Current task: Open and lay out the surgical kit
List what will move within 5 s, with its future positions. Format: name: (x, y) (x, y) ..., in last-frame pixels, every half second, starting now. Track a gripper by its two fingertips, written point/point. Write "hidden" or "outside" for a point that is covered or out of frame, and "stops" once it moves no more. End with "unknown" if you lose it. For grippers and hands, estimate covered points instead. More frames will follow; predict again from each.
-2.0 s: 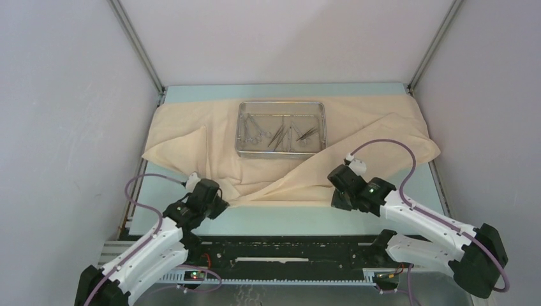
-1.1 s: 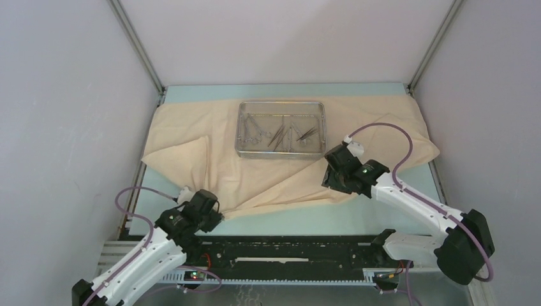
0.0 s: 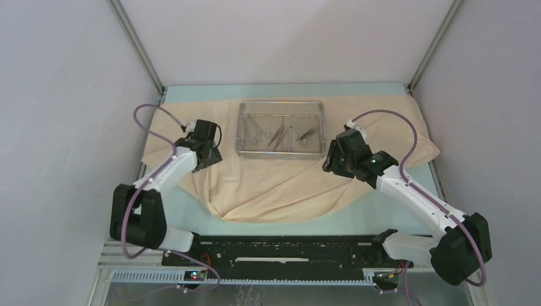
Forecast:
beige cloth wrap: (285, 154) (285, 154) (283, 155) (279, 157) (276, 158) stops
robot's left gripper: (199, 167)/(213, 161) (202, 160)/(206, 159) (163, 190)/(163, 190) (156, 212)/(159, 206) (151, 220)/(154, 212) (153, 219)/(156, 211) (181, 173)/(190, 164) (244, 181)/(257, 180) (269, 202)/(280, 205) (274, 209)/(286, 213) (276, 211)/(287, 215)
robot's right gripper: (325, 167)/(337, 170) (329, 163)/(341, 166) (331, 161)/(344, 164) (337, 166)/(350, 169) (339, 168)/(352, 171) (336, 170)/(350, 172) (354, 159)/(367, 166) (342, 165)/(356, 170) (347, 173)/(364, 180) (362, 185)/(370, 190) (374, 194)/(374, 194)

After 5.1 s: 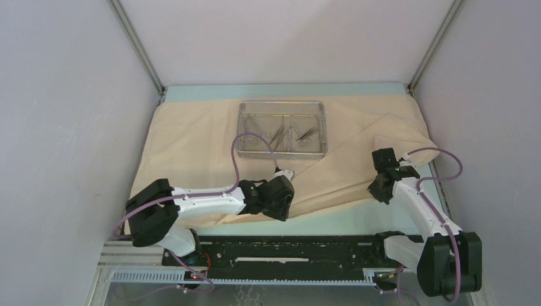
robot's left gripper: (277, 211)/(287, 215) (278, 218)/(287, 223) (276, 220)/(285, 224) (273, 205)/(284, 210) (271, 198)/(282, 203) stops
robot's right gripper: (377, 198)/(377, 198) (380, 211)/(380, 212) (375, 171)/(385, 184) (376, 150)/(386, 157) (371, 147)/(382, 153) (374, 150)/(377, 152) (384, 154)/(384, 154) (390, 158)/(392, 159) (386, 154)/(390, 157) stops

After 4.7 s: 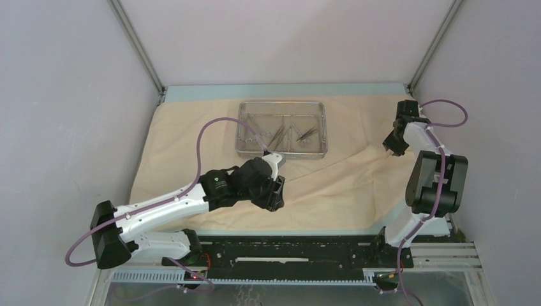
robot's left gripper: (272, 198)/(283, 203) (273, 198)/(283, 203) (273, 198)/(283, 203) (273, 198)/(283, 203) (273, 198)/(283, 203) (274, 198)/(284, 203) (276, 198)/(285, 204) (274, 199)/(284, 205) (275, 199)/(285, 205) (273, 196)/(284, 202) (264, 183)/(275, 186)
robot's right gripper: (389, 151)/(394, 154) (389, 159)/(392, 160) (393, 155)/(396, 157) (394, 155)/(395, 157) (393, 157)/(393, 157) (419, 162)/(419, 162) (454, 195)/(454, 195) (462, 205)/(462, 205) (466, 198)/(474, 207) (418, 139)/(433, 153) (373, 126)/(389, 135)

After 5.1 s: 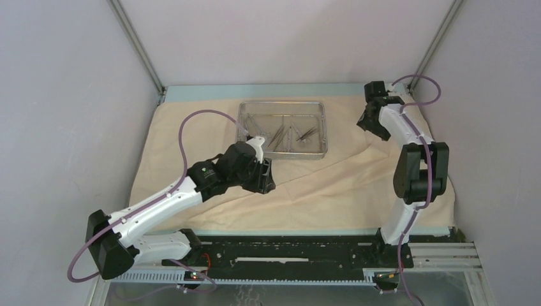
robot's left gripper: (263, 182)/(274, 185) (259, 179)/(271, 181) (254, 170)/(266, 169) (255, 173)/(266, 170) (250, 192)/(260, 189) (240, 202)/(251, 198) (239, 198)/(250, 196) (239, 193)/(250, 192) (239, 194)/(250, 193) (239, 194)/(250, 193) (242, 190)/(253, 189)
robot's right gripper: (367, 130)/(383, 139) (362, 143)/(376, 149) (373, 158)/(373, 158) (390, 175)/(390, 175) (405, 203)/(405, 203) (400, 189)/(408, 206) (377, 165)/(385, 173) (376, 164)/(384, 171) (378, 166)/(381, 169) (386, 170)/(386, 170) (419, 193)/(419, 193)

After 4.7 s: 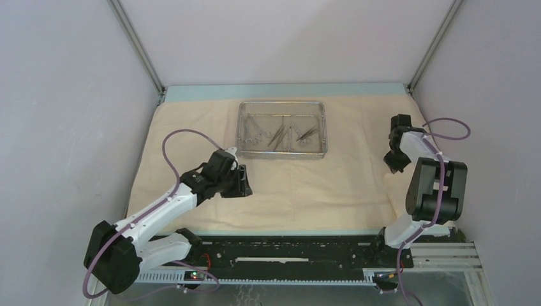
robot's left gripper: (240, 192)/(251, 192) (242, 188)/(253, 188) (242, 189)/(253, 188) (242, 188)/(253, 187) (242, 188)/(253, 188) (243, 186)/(254, 186) (243, 184)/(254, 184) (245, 177)/(256, 177) (247, 177)/(258, 177) (248, 175)/(258, 175) (250, 173)/(260, 173)
robot's right gripper: (395, 172)/(395, 172) (433, 203)/(433, 203) (459, 210)/(459, 210) (461, 201)/(467, 210) (438, 180)/(452, 195) (419, 196)/(419, 196) (435, 207)/(435, 207) (446, 225)/(446, 225) (449, 223)/(449, 223) (455, 201)/(455, 201) (453, 204)/(453, 204)

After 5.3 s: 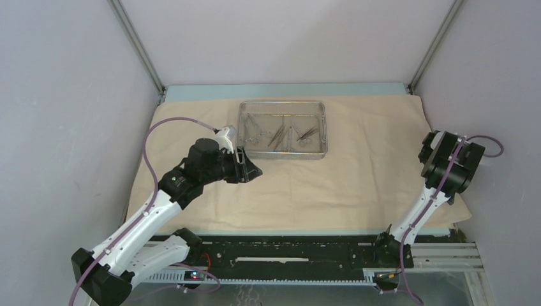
robot's left gripper: (251, 171)/(261, 171) (252, 170)/(262, 170) (249, 173)/(260, 172) (248, 174)/(259, 173) (250, 168)/(260, 168) (248, 169)/(258, 169) (248, 166)/(259, 166) (238, 156)/(255, 154) (224, 155)/(244, 149) (224, 143)/(245, 138) (226, 144)/(246, 140)
robot's right gripper: (453, 204)/(453, 204) (450, 180)/(458, 192) (441, 219)/(441, 219) (450, 225)/(450, 225) (449, 227)/(449, 227) (447, 217)/(447, 217) (431, 170)/(432, 173) (391, 139)/(409, 155) (340, 132)/(360, 139) (318, 122)/(334, 125) (303, 126)/(314, 127)

